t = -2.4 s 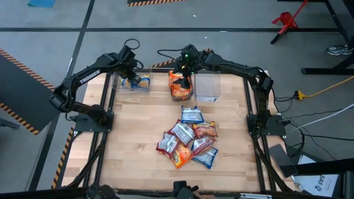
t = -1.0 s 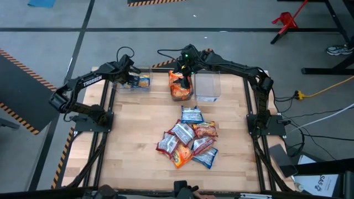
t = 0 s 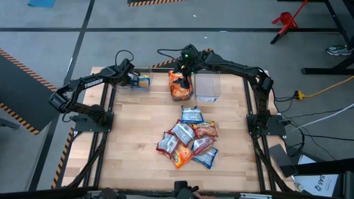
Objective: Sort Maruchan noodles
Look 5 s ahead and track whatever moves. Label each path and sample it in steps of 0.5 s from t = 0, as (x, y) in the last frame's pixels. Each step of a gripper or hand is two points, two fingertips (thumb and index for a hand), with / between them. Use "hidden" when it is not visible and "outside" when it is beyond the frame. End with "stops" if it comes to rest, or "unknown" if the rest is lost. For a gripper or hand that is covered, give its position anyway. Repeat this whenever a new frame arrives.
blue and yellow noodle packet: (141, 82) (142, 84) (142, 85) (142, 86) (143, 87) stops
blue and yellow noodle packet: (127, 82) (127, 84) (127, 86) (127, 86) (127, 87) (127, 88) (129, 91) stops
robot's left gripper: (128, 83)/(128, 83) (127, 85)/(127, 85) (127, 84)/(129, 85) (129, 88)/(131, 89) (130, 79)/(133, 79) (126, 83)/(129, 84) (131, 85)/(133, 85) (145, 69)/(147, 70) (157, 106)/(158, 110) (153, 133)/(156, 139) (156, 137)/(161, 140)
robot's right gripper: (173, 82)/(173, 74) (173, 82)/(173, 74) (173, 82)/(173, 74) (173, 82)/(173, 74) (173, 82)/(173, 74) (173, 82)/(173, 74) (173, 82)/(173, 74) (177, 85)/(178, 76) (199, 83)/(199, 74) (212, 89)/(212, 79) (212, 90)/(212, 81)

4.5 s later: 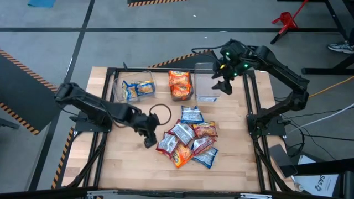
dark red noodle packet: (168, 144) (168, 144) (169, 144) (169, 151) (168, 152) (169, 151) (170, 149) (172, 141) (175, 130) (178, 116) (182, 92)
robot's left gripper: (153, 133)/(156, 139) (156, 137)/(161, 140) (163, 142)/(166, 145) (163, 151)/(167, 152) (155, 158)/(160, 158) (158, 157)/(163, 157) (164, 157)/(168, 156) (168, 147)/(168, 147) (171, 136)/(171, 136) (173, 115)/(173, 115) (180, 87)/(180, 87)
robot's right gripper: (212, 89)/(212, 79) (212, 90)/(212, 81) (212, 90)/(213, 81) (212, 90)/(212, 81) (212, 90)/(212, 81) (212, 89)/(212, 81) (211, 89)/(212, 80) (211, 89)/(211, 80) (211, 89)/(211, 80) (212, 86)/(212, 77) (210, 78)/(212, 69)

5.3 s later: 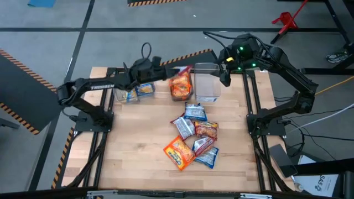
dark red noodle packet: (182, 72) (195, 77) (208, 81) (209, 86) (207, 90) stops
robot's left gripper: (180, 70)/(180, 70) (199, 64)/(199, 64) (213, 73)/(213, 73) (211, 82)/(211, 82) (207, 87)/(207, 87) (204, 82)/(206, 82) (202, 82)/(202, 82) (178, 105)/(177, 109) (177, 123)/(176, 130) (176, 119)/(176, 127) (178, 120)/(178, 128)
robot's right gripper: (210, 74)/(213, 64) (212, 72)/(215, 62) (212, 72)/(215, 62) (212, 72)/(215, 62) (212, 71)/(215, 62) (213, 71)/(217, 61) (217, 73)/(222, 63) (215, 75)/(218, 65) stops

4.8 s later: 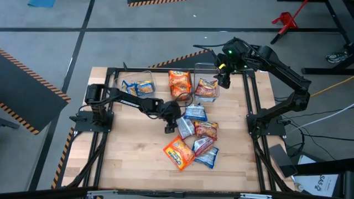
dark red noodle packet: (184, 127) (186, 128) (185, 122) (184, 112) (186, 91) (194, 75) (205, 77) (207, 78) (206, 71) stops
hand on the left: outside outside outside outside outside outside outside outside (194, 187)/(176, 185) (178, 185)/(161, 182) (162, 184)/(145, 180)
robot's left gripper: (178, 117)/(178, 125) (177, 121)/(177, 127) (177, 126)/(177, 126) (178, 112)/(178, 112) (183, 88)/(183, 88) (192, 73)/(192, 73) (207, 71)/(207, 71) (207, 75)/(208, 75) (200, 63)/(202, 63) (203, 54)/(204, 54) (185, 28)/(185, 28)
robot's right gripper: (214, 77)/(216, 67) (214, 77)/(216, 67) (214, 77)/(216, 67) (214, 77)/(216, 67) (214, 73)/(218, 63) (214, 68)/(219, 58) (215, 67)/(220, 58) (215, 67)/(221, 58) (215, 67)/(221, 58) (214, 65)/(220, 56) (205, 65)/(211, 58)

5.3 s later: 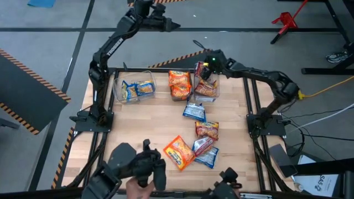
hand on the left: (153, 183)/(136, 179) (153, 187)/(135, 182) (153, 191)/(134, 184) (153, 193)/(133, 186) outside outside outside outside outside outside outside
robot's left gripper: (178, 25)/(180, 25) (177, 30)/(178, 30) (180, 34)/(181, 34) (179, 40)/(180, 40) (177, 70)/(176, 72) (170, 116)/(168, 119) (159, 137)/(158, 139) (157, 106)/(159, 110) (176, 105)/(177, 110) (183, 112)/(184, 118) (185, 111)/(188, 116)
robot's right gripper: (202, 69)/(209, 63) (203, 79)/(208, 74) (207, 69)/(214, 63) (205, 78)/(211, 72) (212, 56)/(219, 49) (226, 45)/(235, 37) (224, 51)/(232, 43) (224, 51)/(232, 42) (225, 51)/(232, 43) (225, 54)/(233, 46) (225, 55)/(233, 46)

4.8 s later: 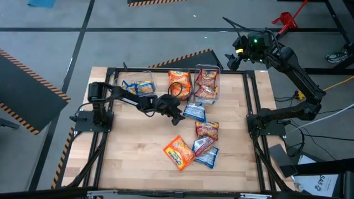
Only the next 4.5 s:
blue and white noodle packet: (195, 111) (195, 111) (195, 111) (195, 112) (186, 108) (174, 103) (154, 89) (145, 87) stops
robot's left gripper: (182, 112)/(186, 118) (185, 111)/(189, 115) (185, 111)/(189, 113) (187, 113)/(188, 114) (190, 118)/(190, 118) (174, 102)/(174, 102) (152, 87)/(152, 87) (143, 82)/(144, 82) (140, 88)/(140, 88) (139, 90)/(139, 90)

